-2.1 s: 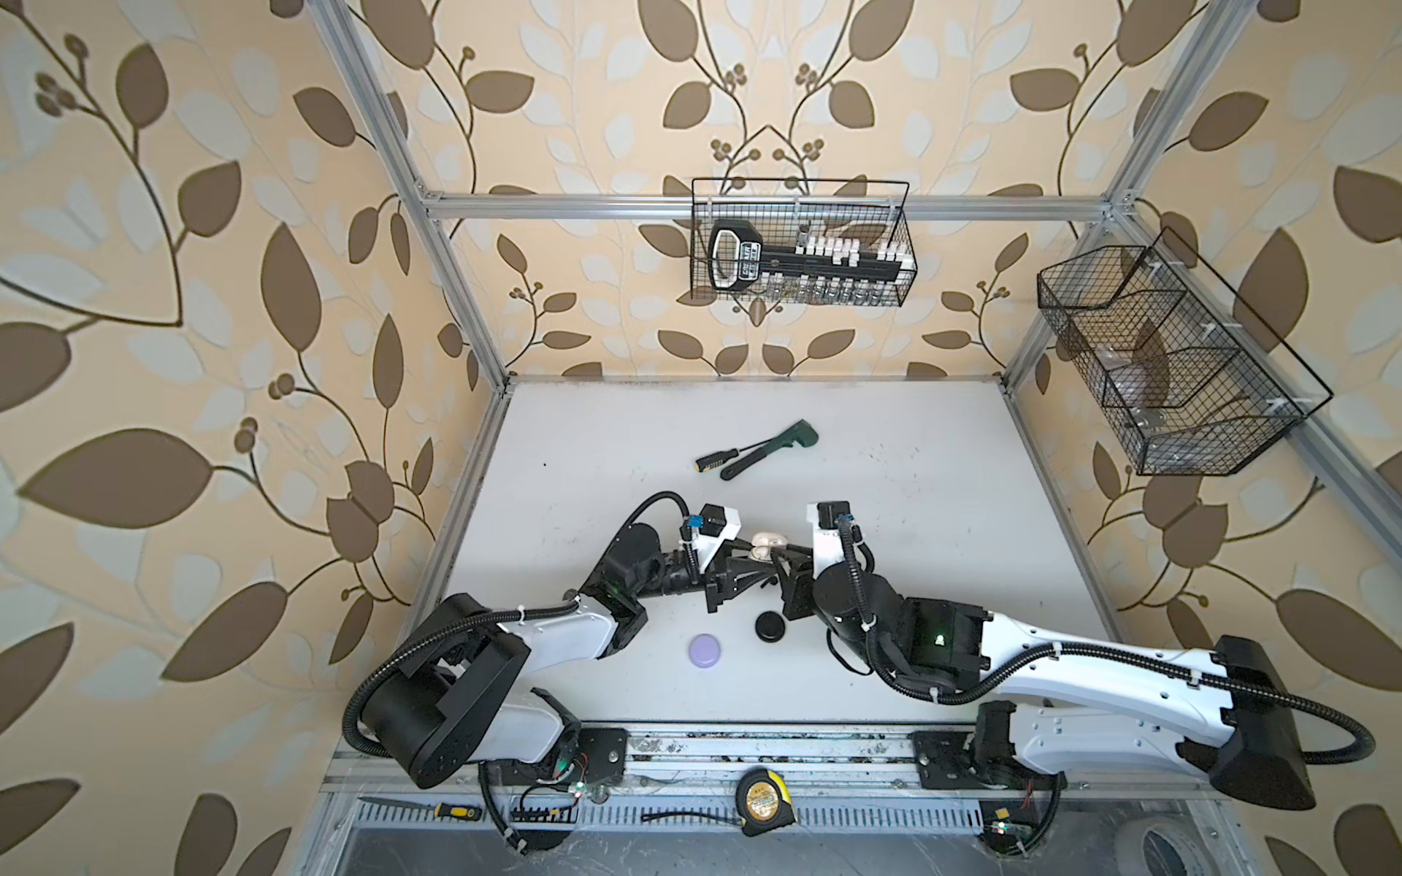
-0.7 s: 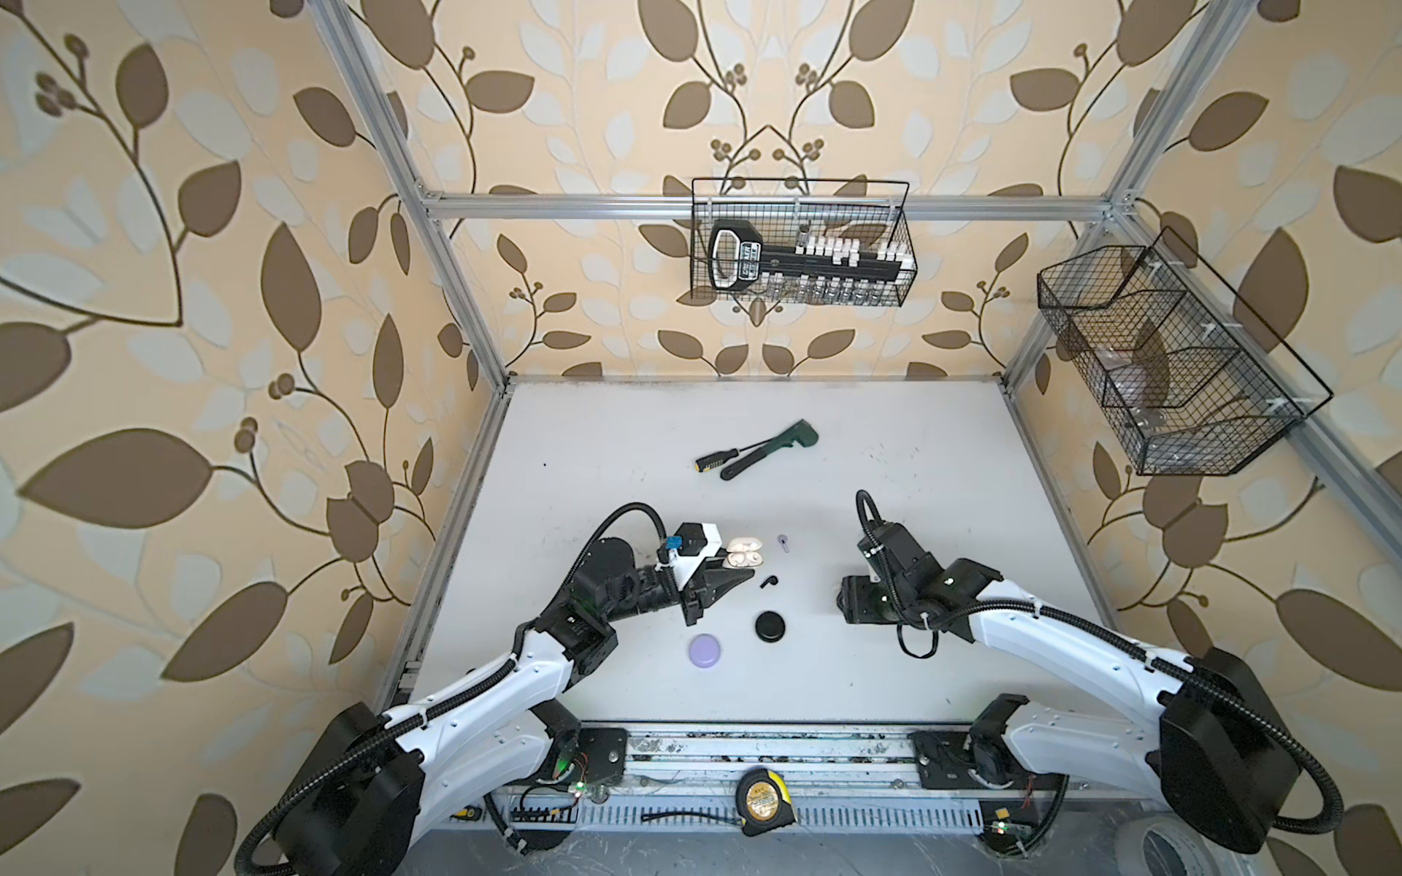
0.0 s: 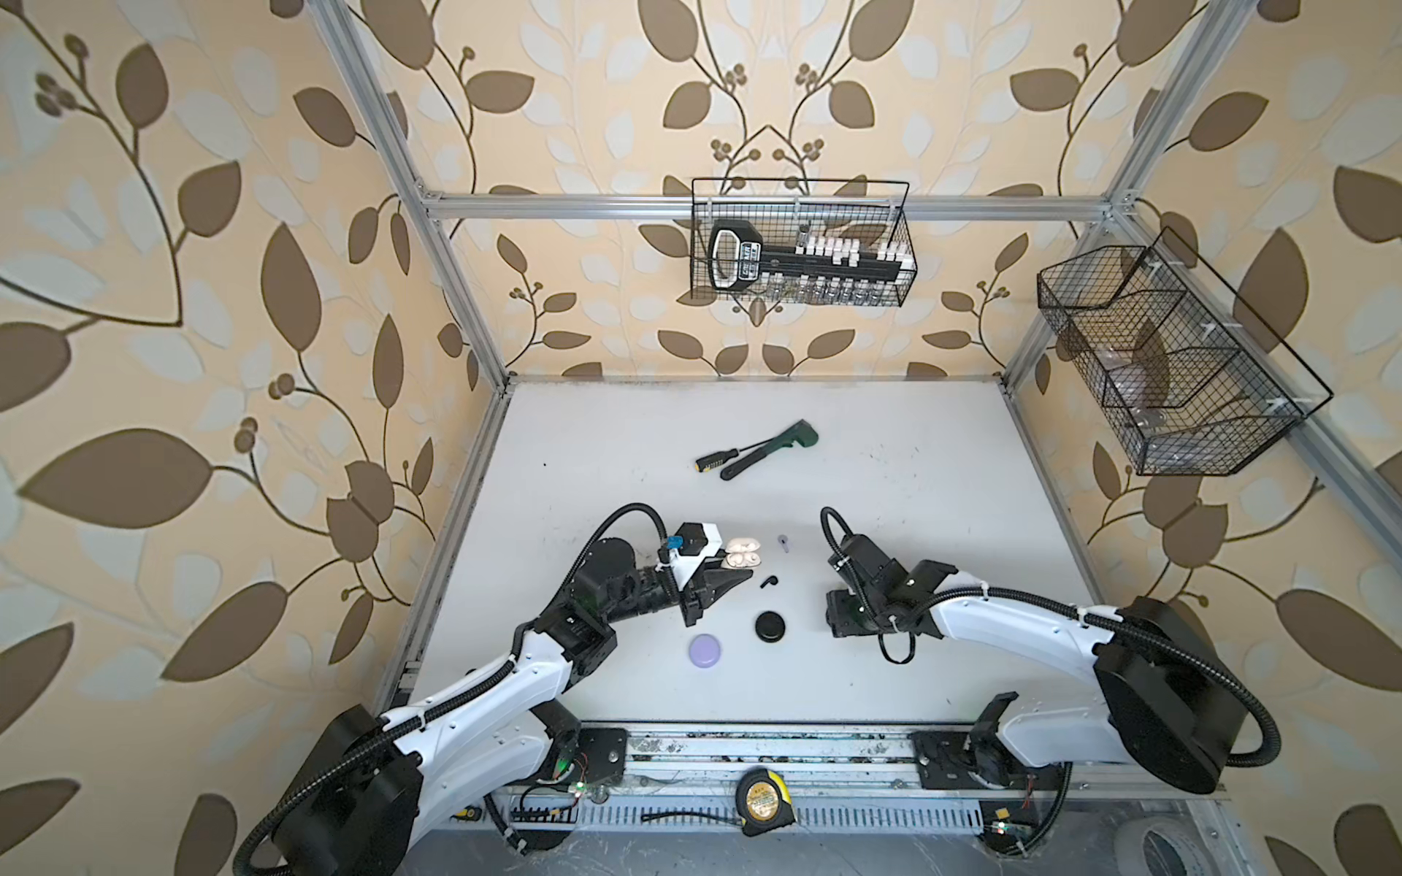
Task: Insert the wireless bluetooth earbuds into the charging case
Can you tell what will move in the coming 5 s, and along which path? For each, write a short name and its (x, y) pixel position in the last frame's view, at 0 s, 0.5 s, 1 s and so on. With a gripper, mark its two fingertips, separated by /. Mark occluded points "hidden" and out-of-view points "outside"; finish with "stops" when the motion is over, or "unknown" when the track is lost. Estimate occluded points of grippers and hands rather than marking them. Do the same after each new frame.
pale pink charging case: (743, 552) (743, 552) (743, 552) (743, 552) (743, 552) (743, 552) (747, 546) (758, 540) (777, 536) (789, 532) (793, 528)
robot's left gripper: (746, 558)/(751, 572) (745, 558)/(751, 572) (746, 557)/(751, 571) (746, 557)/(751, 571) (746, 557)/(751, 571) (746, 557)/(751, 571) (745, 557)/(750, 570) (763, 543)/(770, 554) (781, 546)/(787, 557) (793, 541)/(800, 552) (800, 534)/(805, 545)
robot's right gripper: (829, 618)/(861, 616) (827, 607)/(856, 603) (831, 604)/(856, 601) (823, 593)/(843, 591) (821, 591)/(836, 589) (819, 586)/(832, 584) (820, 588)/(831, 586) (829, 581)/(840, 581) (835, 550)/(845, 552) (825, 535)/(834, 538) (812, 526)/(821, 529)

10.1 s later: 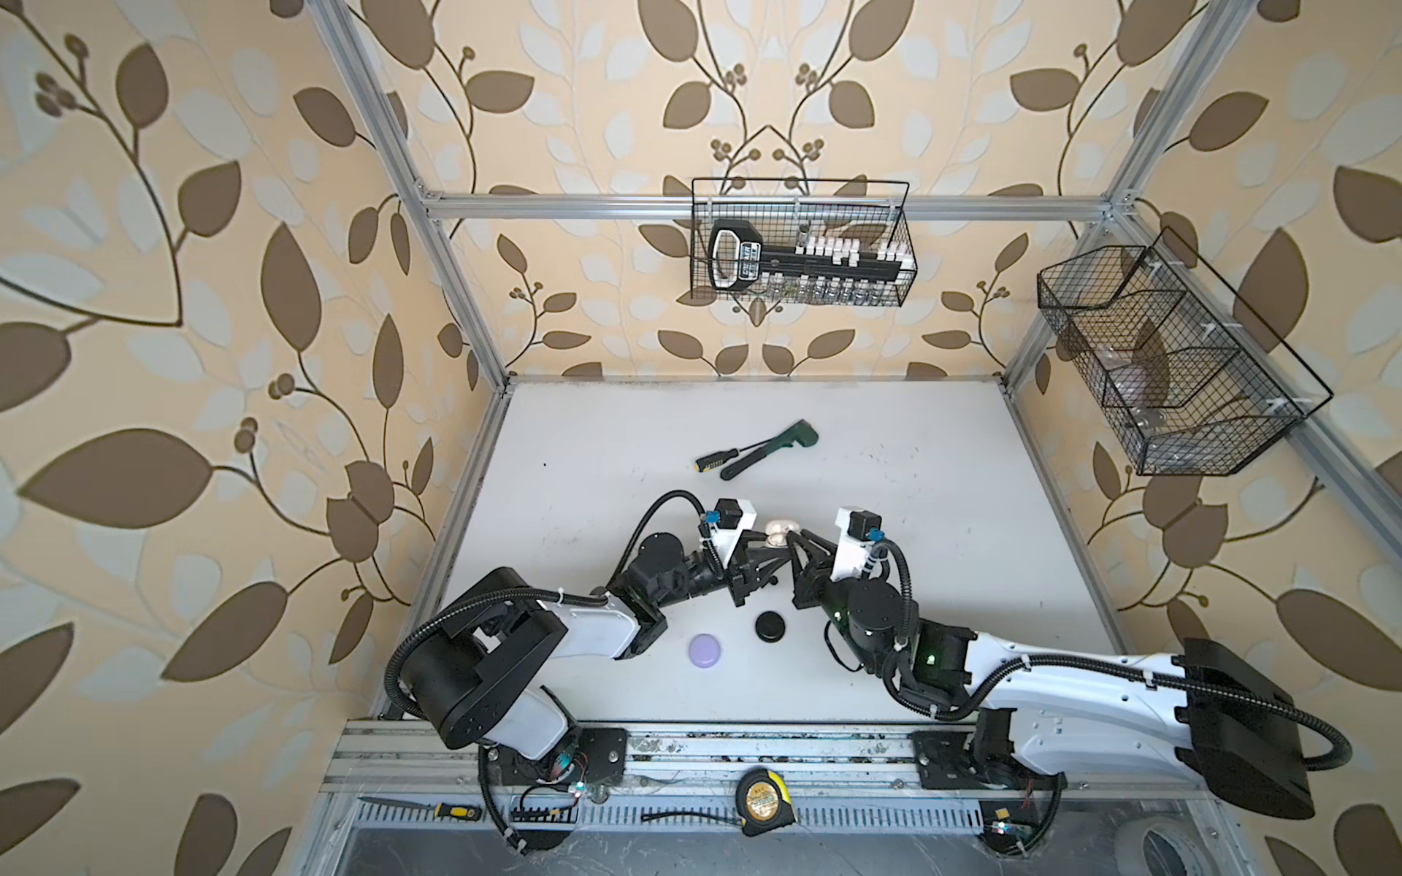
pale pink charging case: (780, 532) (778, 532) (778, 537) (782, 561) (783, 568) (784, 575) (784, 583) (760, 552) (736, 521) (680, 510) hidden
pale pink earbud: (782, 530) (780, 534) (780, 541) (784, 565) hidden hidden hidden hidden hidden hidden hidden
robot's left gripper: (786, 540)/(792, 551) (785, 541)/(790, 552) (783, 544)/(789, 556) (788, 566)/(792, 580) (789, 582)/(790, 597) (790, 585)/(791, 601) (792, 587)/(792, 603) (795, 588)/(795, 604) (752, 525)/(761, 536) (687, 504)/(699, 506) (637, 523)/(648, 518)
robot's right gripper: (789, 535)/(800, 534) (783, 538)/(798, 536) (799, 533)/(822, 530) (829, 520)/(852, 520) (818, 548)/(840, 546) (785, 568)/(805, 562) (789, 565)/(810, 555) (785, 575)/(804, 559) (858, 533)/(887, 526) (854, 520)/(885, 517) (838, 525)/(868, 521)

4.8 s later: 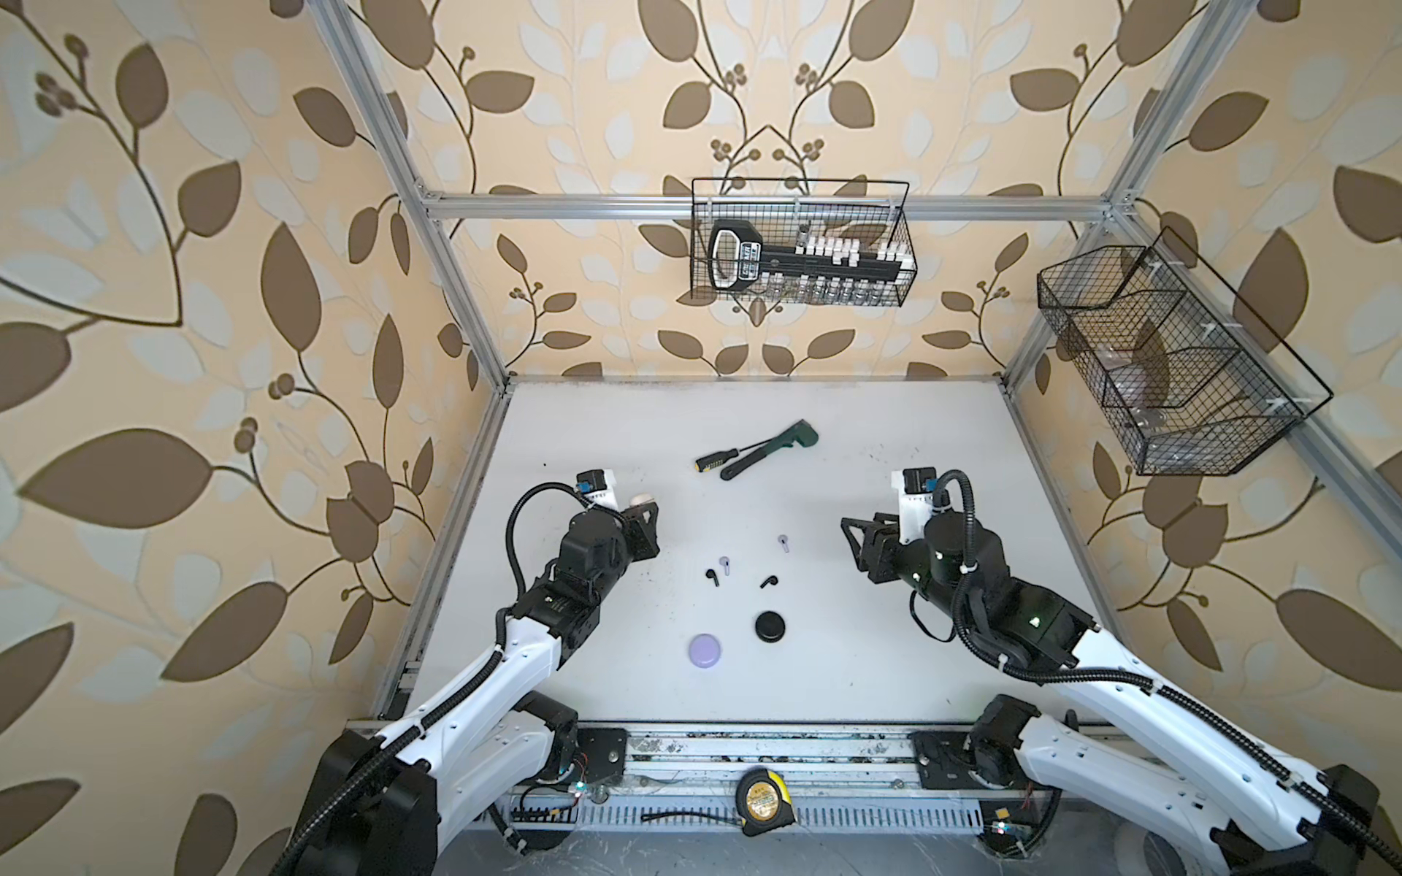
robot's left gripper: (644, 509)/(655, 506) (626, 535)/(635, 529) (630, 545)/(639, 539) (634, 534)/(643, 528) (630, 536)/(646, 524) (602, 530)/(642, 504) (592, 505)/(635, 488) (606, 501)/(649, 494) stops
robot's right gripper: (843, 522)/(874, 518) (831, 528)/(861, 524) (821, 536)/(850, 531) (819, 537)/(849, 532) (819, 538)/(849, 533) (814, 543)/(845, 537) (773, 615)/(800, 599) (762, 629)/(793, 612) (756, 639)/(787, 622) (745, 656)/(775, 638) (747, 651)/(780, 631)

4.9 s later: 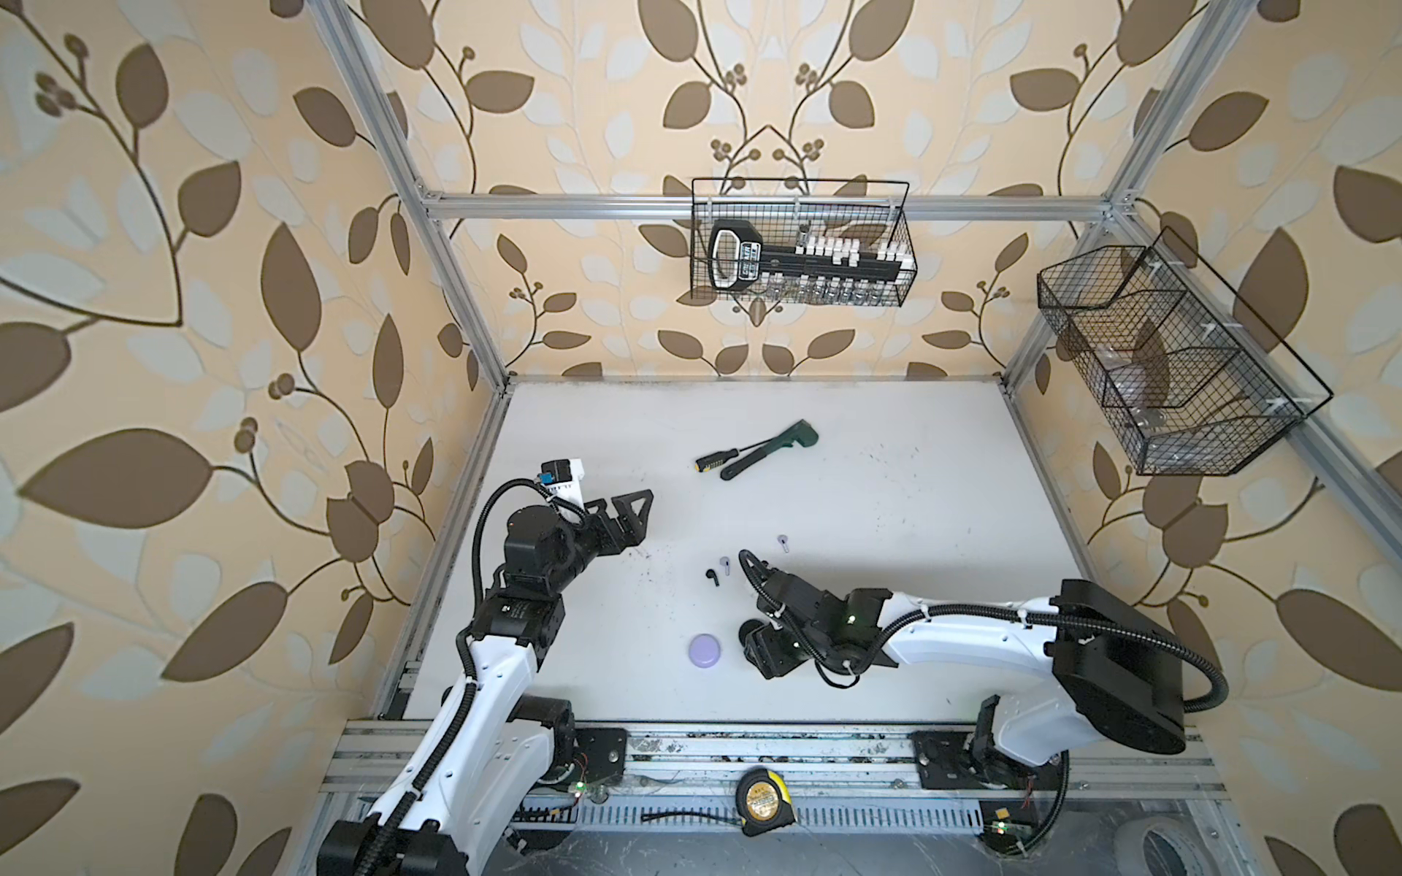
black round charging case: (754, 633) (749, 637) hidden hidden hidden hidden hidden hidden hidden hidden (745, 589)
robot's left gripper: (606, 501)/(649, 494) (606, 501)/(649, 494) (608, 501)/(651, 495) (608, 501)/(651, 495) (624, 502)/(663, 501) (697, 532)/(721, 551) (732, 561)/(748, 589) (750, 583)/(761, 608) (738, 570)/(754, 595) (743, 576)/(756, 598) (755, 586)/(762, 600)
robot's right gripper: (747, 655)/(779, 636) (737, 648)/(770, 620) (745, 656)/(772, 627) (747, 652)/(765, 631) (750, 631)/(768, 610) (762, 581)/(783, 560) (759, 591)/(780, 567) (757, 590)/(778, 566) (756, 590)/(777, 565) (750, 602)/(770, 577) (749, 604)/(768, 579)

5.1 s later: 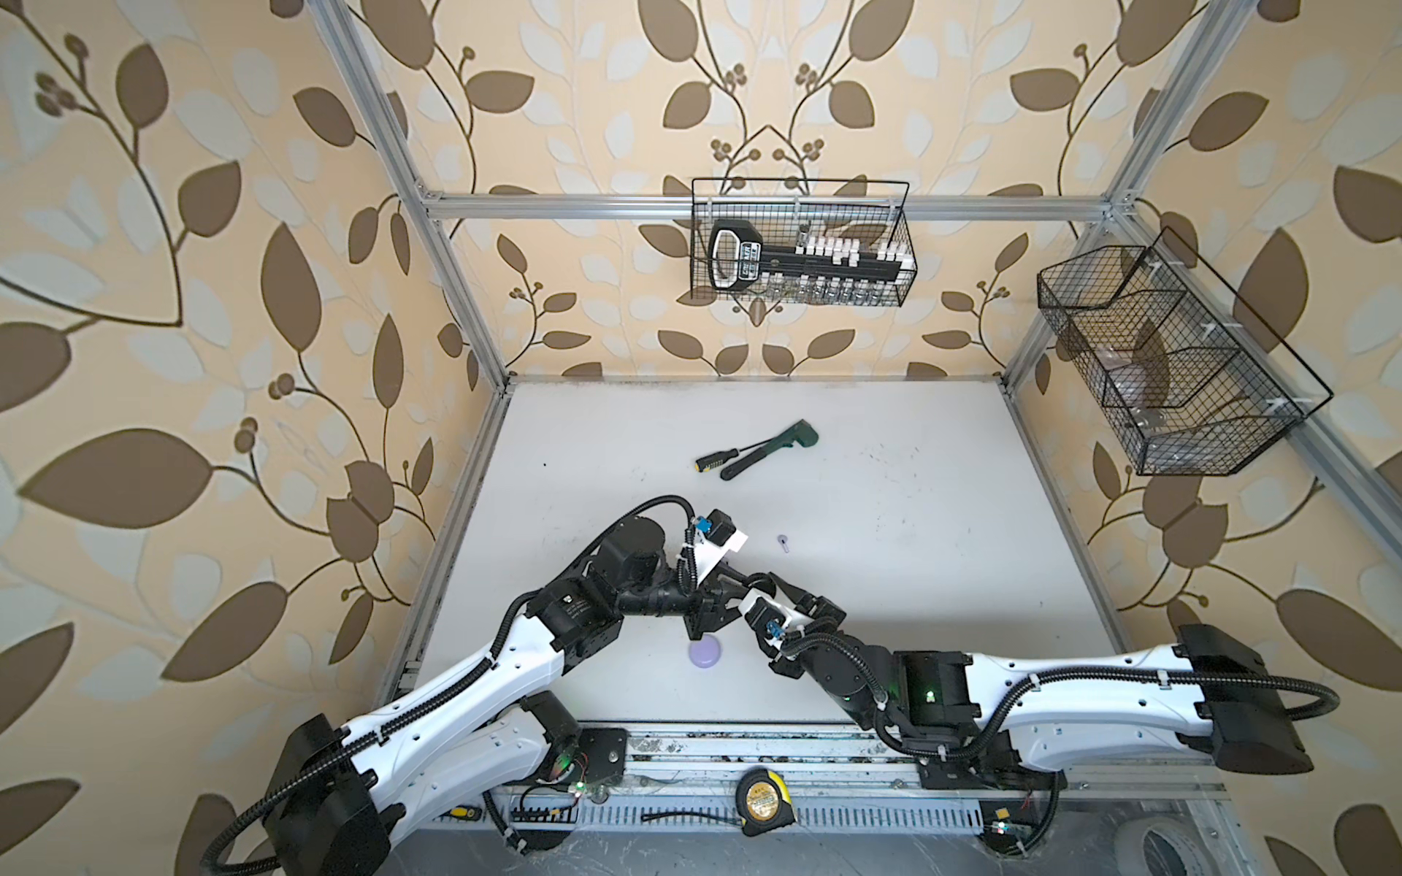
black round charging case: (745, 589) (742, 585) (736, 580) (743, 599) (746, 604) (746, 607) (741, 603) (722, 576) (700, 547) stops
robot's left gripper: (757, 587)/(763, 601) (760, 589)/(765, 599) (735, 582)/(741, 594) (743, 600)/(747, 614) (745, 605)/(748, 619) (744, 608)/(747, 622) (742, 615)/(744, 630) (728, 589)/(733, 602) (698, 555)/(705, 565) stops
robot's right gripper: (749, 605)/(768, 580) (752, 604)/(770, 579) (748, 630)/(784, 579) (754, 614)/(791, 572) (752, 607)/(786, 571) (750, 608)/(781, 574) (763, 586)/(795, 561) (821, 518)/(849, 516) (775, 572)/(804, 570) (756, 580)/(787, 575) (759, 577)/(789, 570)

